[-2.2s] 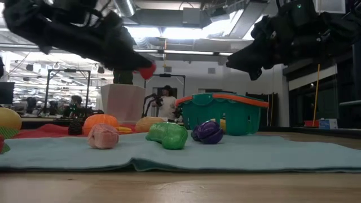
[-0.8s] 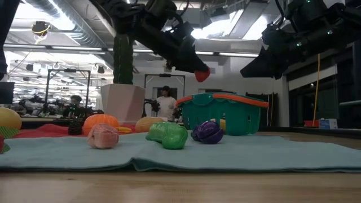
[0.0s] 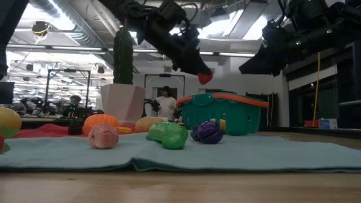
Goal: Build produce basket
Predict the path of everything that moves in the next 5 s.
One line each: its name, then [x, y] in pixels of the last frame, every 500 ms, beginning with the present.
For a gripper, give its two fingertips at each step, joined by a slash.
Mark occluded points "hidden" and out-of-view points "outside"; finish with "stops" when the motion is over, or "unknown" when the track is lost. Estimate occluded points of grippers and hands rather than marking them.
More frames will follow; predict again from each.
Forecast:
red toy strawberry: [205, 76] [213, 89] [212, 96] hidden hidden hidden hidden hidden hidden hidden hidden
robot's left gripper: [205, 77]/[209, 75] [213, 86]/[216, 85] [209, 101]/[212, 101] [210, 105]/[214, 106] [212, 100]/[215, 101] [211, 86]/[214, 86] [211, 71]/[213, 71] [171, 49]/[172, 47] [138, 45]/[138, 42] [128, 45]/[125, 41] [120, 38]/[114, 32]
robot's right gripper: [239, 69]/[241, 72] [240, 72]/[241, 74] [240, 72]/[242, 75] [240, 73]/[242, 75] [241, 73]/[242, 76] [240, 70]/[241, 73] [245, 75]/[244, 79] [245, 62]/[243, 67] [252, 48]/[251, 54] [243, 46]/[244, 50] [232, 59]/[237, 63]

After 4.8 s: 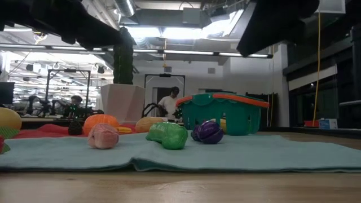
purple toy vegetable: [208, 133] [208, 133] [208, 133] [208, 133] [208, 133] [208, 133] [208, 133] [208, 133] [206, 132] [204, 132] [202, 120]
robot's left gripper: [123, 40]/[119, 35] [117, 35]/[110, 30] [114, 41]/[106, 37] [114, 41]/[106, 38] [113, 43]/[105, 40] [111, 49]/[103, 47] stops
robot's right gripper: [239, 54]/[241, 58] [213, 51]/[219, 56] [209, 63]/[216, 67] [203, 64]/[223, 76] [201, 100]/[225, 107] [191, 112]/[217, 119] [195, 129]/[220, 133] [195, 138]/[221, 141] [197, 139]/[216, 141] [200, 138]/[214, 140] [202, 123]/[212, 125]

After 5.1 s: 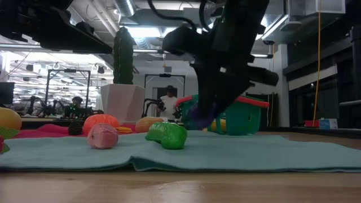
purple toy vegetable: [202, 116] [207, 63] [225, 48] [238, 65] [234, 58] [230, 63] [226, 68] [222, 73] [221, 78] [215, 90] [209, 104]
robot's right gripper: [202, 116]/[212, 118] [204, 66]/[212, 69] [231, 53]/[237, 55] [229, 76]/[233, 79] [225, 68]/[229, 70] [222, 68]/[225, 70] [217, 86]/[221, 87] [219, 81]/[221, 82] [219, 86]/[222, 88] [216, 100]/[219, 101] [215, 100]/[220, 102]

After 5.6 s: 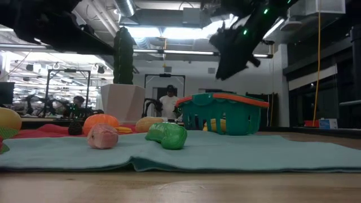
robot's left gripper: [115, 52]/[110, 51] [118, 54]/[113, 53] [117, 56]/[108, 52] [119, 60]/[112, 56] [145, 70]/[139, 64] [156, 91]/[151, 88] [154, 107]/[152, 105] [152, 116]/[149, 115] [150, 126]/[148, 126] [150, 126]/[148, 126] [150, 135]/[147, 137]
robot's right gripper: [217, 78]/[221, 79] [211, 61]/[214, 64] [210, 48]/[212, 53] [212, 55]/[215, 59] [223, 59]/[224, 63] [244, 55]/[244, 58] [245, 58]/[244, 61] [246, 63]/[245, 65] [247, 65]/[246, 67] [247, 66]/[246, 68] [248, 71]/[248, 73]

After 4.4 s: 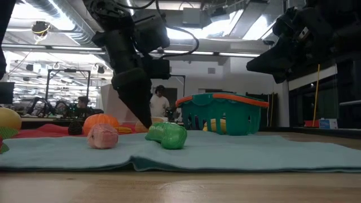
tan toy potato: [150, 125] [151, 125] [151, 125] [151, 125] [153, 122] [151, 102] [139, 67] [124, 49] [122, 40] [129, 47] [143, 56]
robot's left gripper: [150, 126]/[148, 126] [150, 135]/[147, 138] [152, 128]/[150, 130] [152, 129]/[149, 130] [152, 128]/[150, 130] [154, 101]/[152, 101] [136, 72]/[135, 69] [130, 50]/[124, 41] [128, 46]/[122, 38] [132, 52]/[131, 46] [145, 61]/[146, 55]
robot's right gripper: [247, 66]/[246, 68] [248, 68]/[247, 70] [249, 72]/[248, 74] [249, 72]/[248, 74] [249, 72]/[248, 74] [249, 72]/[248, 74] [247, 66]/[246, 68] [245, 60]/[245, 62] [245, 57]/[244, 60] [243, 54]/[243, 57] [244, 49]/[243, 52]

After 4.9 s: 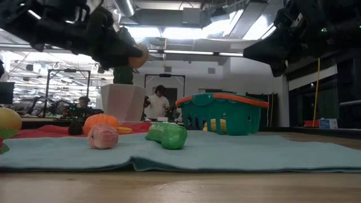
tan toy potato: [138, 56] [163, 56] [190, 59] [204, 59] [212, 68] [213, 81] [213, 93] hidden [213, 118] stops
robot's left gripper: [141, 61]/[142, 55] [166, 59]/[167, 54] [192, 64]/[195, 60] [205, 62]/[208, 58] [211, 71]/[214, 68] [212, 88]/[215, 87] [212, 94]/[215, 94] [213, 99]/[216, 98] [213, 99]/[218, 98] [210, 75]/[213, 74] [177, 53]/[176, 48]
robot's right gripper: [243, 52]/[243, 54] [255, 43]/[254, 45] [261, 49]/[260, 51] [261, 49]/[260, 51] [261, 50]/[260, 52] [262, 51]/[260, 53] [262, 53]/[261, 55] [262, 54]/[261, 56] [263, 56]/[262, 58] [261, 49]/[260, 51] [259, 42]/[257, 45]

